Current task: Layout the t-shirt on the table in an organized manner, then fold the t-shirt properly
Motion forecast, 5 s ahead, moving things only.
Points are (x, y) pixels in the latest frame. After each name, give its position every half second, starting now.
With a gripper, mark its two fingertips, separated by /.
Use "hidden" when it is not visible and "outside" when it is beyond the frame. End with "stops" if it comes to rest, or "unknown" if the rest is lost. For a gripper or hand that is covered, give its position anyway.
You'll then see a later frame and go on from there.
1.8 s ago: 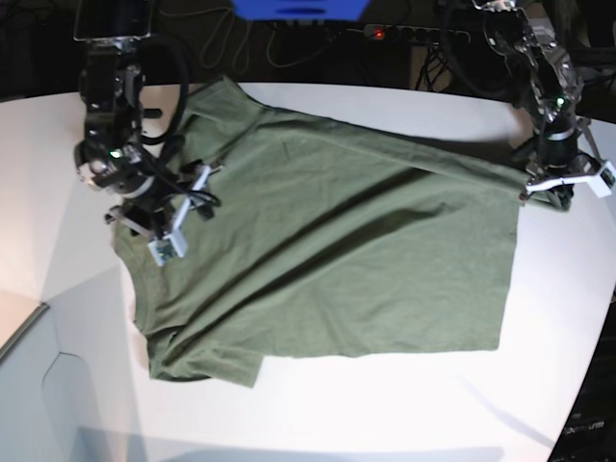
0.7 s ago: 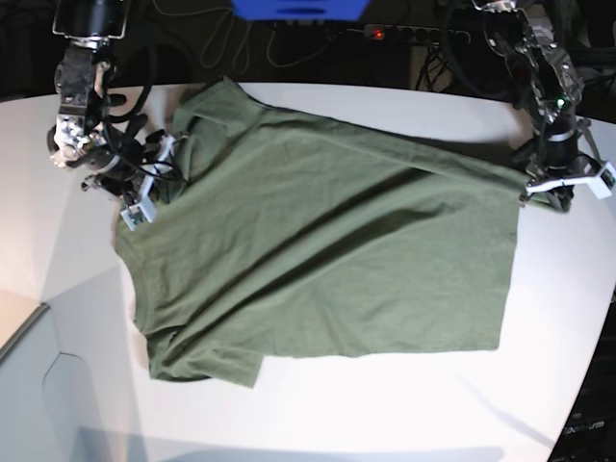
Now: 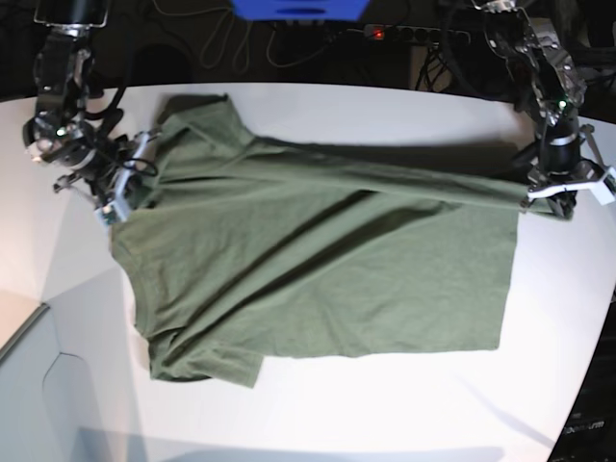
green t-shirt: (303, 253) (312, 262) (309, 261) (305, 260) (302, 254) (301, 247) (300, 243) (300, 243) (300, 243) (301, 242) (304, 239)
robot's left gripper: (565, 211)/(564, 212) (564, 211)/(563, 212) (565, 211)/(564, 212) (565, 211)/(564, 213) (562, 209)/(561, 211) (553, 206)/(552, 208) (553, 197)/(552, 199) (553, 196)/(552, 198) (553, 197)/(551, 198) (553, 197)/(551, 198) (550, 170)/(549, 172)
robot's right gripper: (138, 182)/(136, 183) (155, 245)/(153, 246) (136, 227)/(117, 235) (175, 173)/(154, 181) (154, 155)/(153, 156) (160, 107)/(144, 115) (132, 155)/(104, 161) (140, 169)/(112, 175) (160, 161)/(133, 169) (153, 156)/(148, 158) (120, 155)/(119, 155)

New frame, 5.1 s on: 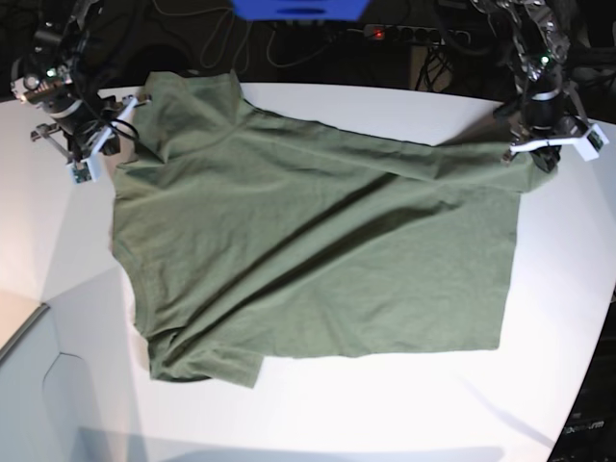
green t-shirt: (304, 238) (304, 238) (304, 238) (304, 238) (299, 231) (301, 227) (302, 247) (300, 294) (291, 403) (272, 445) (309, 354)
robot's left gripper: (548, 167)/(547, 168) (547, 166)/(546, 168) (547, 166)/(546, 168) (547, 166)/(546, 168) (544, 165)/(543, 166) (548, 145)/(546, 147) (540, 166)/(539, 168) (518, 367)/(516, 368) outside outside (537, 345)/(535, 346)
robot's right gripper: (116, 150)/(115, 150) (139, 141)/(106, 150) (157, 136)/(124, 142) (165, 139)/(146, 145) (123, 134)/(122, 134) (114, 124)/(113, 124) (113, 173)/(111, 173) (109, 331)/(108, 332) outside outside (93, 320)/(92, 320)

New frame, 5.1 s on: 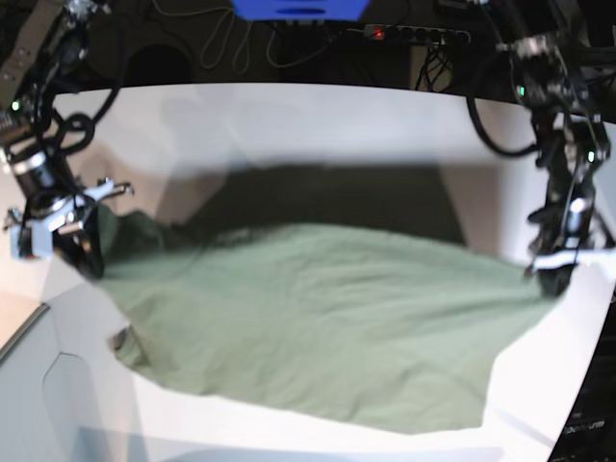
green t-shirt: (322, 324) (348, 252) (313, 308) (273, 404) (313, 448) (380, 431) (448, 364) (472, 299) (486, 267) (489, 261) (491, 262)
robot's left gripper: (554, 295)/(553, 296) (593, 197)/(593, 199) (545, 400)/(543, 401) outside outside outside (546, 228)/(545, 230) (603, 117)/(602, 118) outside outside outside
robot's right gripper: (98, 280)/(97, 281) (106, 231)/(105, 231) (106, 407)/(104, 407) outside outside outside (148, 400)/(147, 400) (276, 309)/(270, 311) (376, 275)/(349, 283) (366, 254)/(341, 258) (396, 227)/(372, 238)

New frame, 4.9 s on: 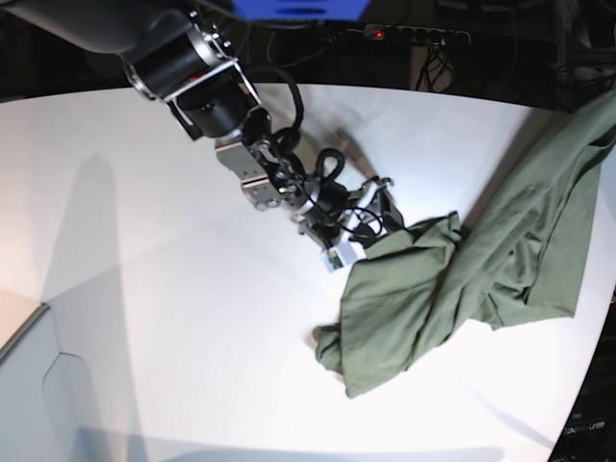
green t-shirt: (491, 262) (490, 265) (489, 266) (489, 266) (489, 266) (459, 263) (414, 265) (415, 264) (416, 259) (418, 254) (419, 252)
robot's left gripper: outside outside outside outside outside (576, 158)/(576, 159) (480, 209)/(479, 210) (476, 181)/(475, 182) (539, 141)/(538, 142) (558, 103)/(558, 104) (558, 95)/(557, 96)
robot's right gripper: (397, 226)/(372, 237) (397, 250)/(372, 261) (391, 257)/(365, 269) (385, 239)/(366, 251) (368, 248)/(367, 249) (287, 255)/(286, 255) (124, 236)/(123, 236) (147, 252)/(138, 252) (257, 269)/(227, 275) (241, 268)/(212, 274) (244, 253)/(214, 259)

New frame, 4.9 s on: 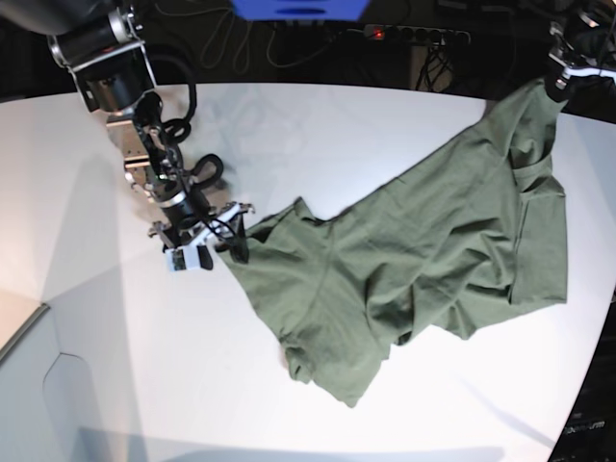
green t-shirt: (419, 252) (416, 252) (364, 247) (353, 270) (305, 363) (279, 427) (279, 424) (284, 335) (302, 290) (320, 245) (325, 236)
robot's left gripper: (558, 95)/(558, 96) (558, 95)/(557, 97) (560, 145)/(560, 146) (542, 264)/(541, 265) outside outside outside (489, 265)/(488, 266) (511, 111)/(511, 112) (574, 125)/(574, 127) (591, 138)/(591, 140)
robot's right gripper: (244, 254)/(214, 259) (244, 250)/(242, 250) (143, 254)/(141, 254) (122, 288)/(120, 288) outside outside outside (63, 293)/(61, 293) (50, 208)/(48, 207) (89, 167)/(87, 167) (99, 156)/(97, 156)

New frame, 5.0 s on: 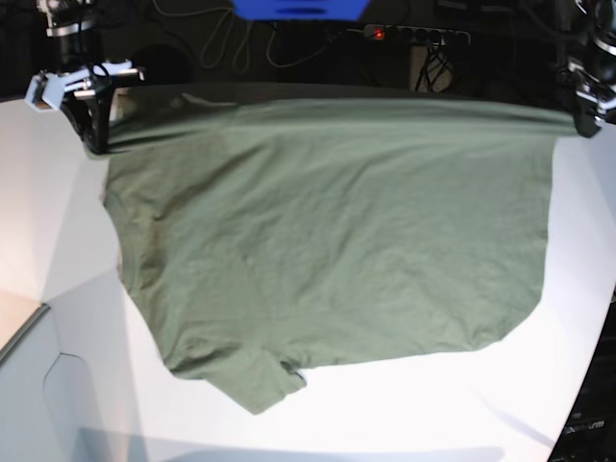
green t-shirt: (324, 235) (327, 260) (337, 265) (335, 266) (334, 267) (332, 268) (332, 268) (332, 268) (332, 268) (339, 267) (345, 265)
robot's left gripper: (588, 133)/(587, 134) (589, 187)/(588, 189) (585, 217)/(584, 218) (558, 232)/(558, 234) (561, 265)/(561, 266) (574, 244)/(556, 268) (555, 179)/(539, 202) (550, 191)/(546, 197) (548, 193)/(547, 194) (559, 195)/(558, 196) (562, 189)/(561, 190)
robot's right gripper: (97, 150)/(95, 150) (118, 240)/(116, 240) (151, 273)/(149, 273) (152, 292)/(151, 292) (158, 289)/(155, 289) (157, 274)/(130, 277) (156, 227)/(127, 233) (136, 192)/(108, 196) (147, 168)/(120, 172) (133, 191)/(131, 192) (140, 224)/(138, 224)

